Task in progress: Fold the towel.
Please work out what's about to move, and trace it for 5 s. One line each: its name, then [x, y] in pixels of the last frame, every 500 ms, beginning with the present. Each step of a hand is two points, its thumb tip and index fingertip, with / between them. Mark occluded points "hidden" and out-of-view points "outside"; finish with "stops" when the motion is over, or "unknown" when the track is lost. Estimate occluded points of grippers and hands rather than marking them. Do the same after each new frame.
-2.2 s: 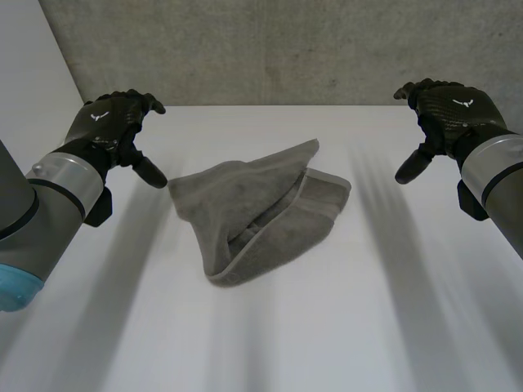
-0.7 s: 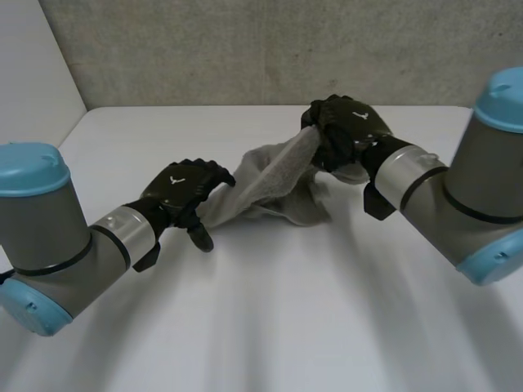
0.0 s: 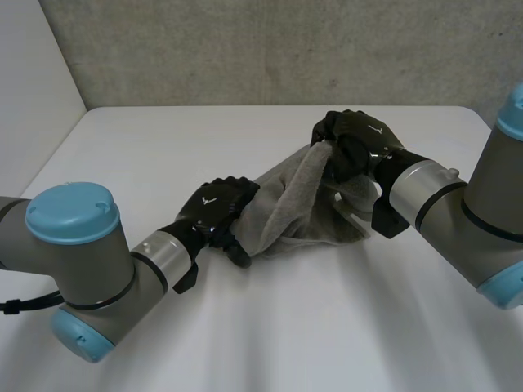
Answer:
gray towel: [302, 203] [309, 200] [296, 214] [278, 243] [278, 243] [278, 242] [281, 238] [297, 229] [302, 229] [296, 106] [274, 137]
left robot hand: [247, 263]/[257, 189] [242, 246]/[251, 196] [212, 216]/[220, 197] [186, 227]/[197, 208] [183, 233]/[192, 214] [180, 237]/[188, 218] [178, 242]/[185, 222] [174, 250]/[179, 231] [170, 225]/[175, 206] [124, 88]/[132, 72] [129, 137]/[136, 120]
right robot hand: [330, 162]/[315, 145] [357, 159]/[343, 142] [370, 214]/[346, 185] [380, 296]/[346, 254] [388, 269]/[362, 240] [395, 258]/[373, 237] [408, 259]/[388, 238] [447, 213]/[436, 198] [440, 212]/[427, 197] [436, 82]/[424, 68] [412, 148]/[400, 133]

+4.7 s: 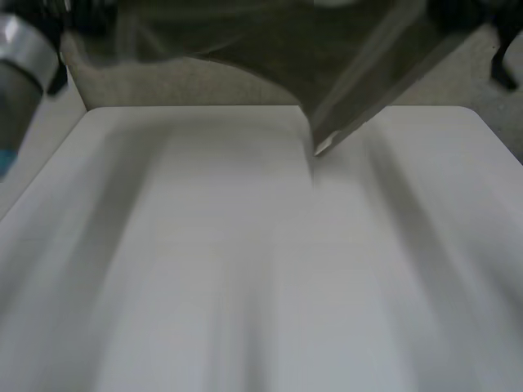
gray towel: [294, 45] [261, 198] [269, 189] [264, 198] [257, 206] [259, 200] [262, 117] [264, 116] [268, 196] [276, 212] [278, 219]
left robot hand: [100, 24]/[109, 8] [149, 212]/[154, 195] [129, 218]/[135, 202] [97, 188]/[101, 171] [91, 207]/[96, 191] [92, 194]/[96, 180] [86, 74]/[91, 67] [96, 76]/[101, 69] [121, 186]/[126, 171] [133, 184]/[139, 167] [138, 191]/[145, 158]
right robot hand: [441, 20]/[430, 6] [392, 233]/[381, 218] [434, 203]/[424, 187] [434, 202]/[423, 188] [420, 238]/[407, 220] [436, 204]/[424, 189] [429, 105]/[418, 86] [428, 109]/[417, 90] [430, 201]/[418, 185] [427, 193]/[414, 174] [421, 197]/[404, 165]

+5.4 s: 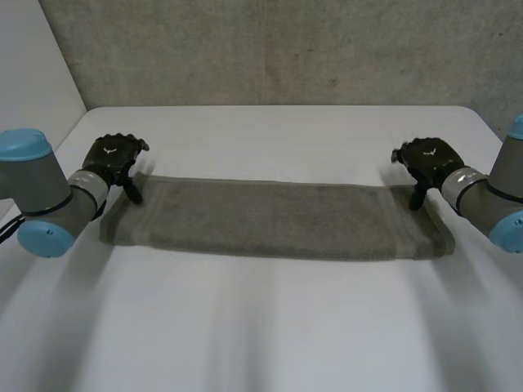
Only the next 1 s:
left robot hand: [139, 201]/[147, 149] [141, 215]/[149, 155] [143, 226]/[150, 159]
right robot hand: [414, 207]/[394, 158] [425, 236]/[405, 188] [433, 260]/[413, 212]

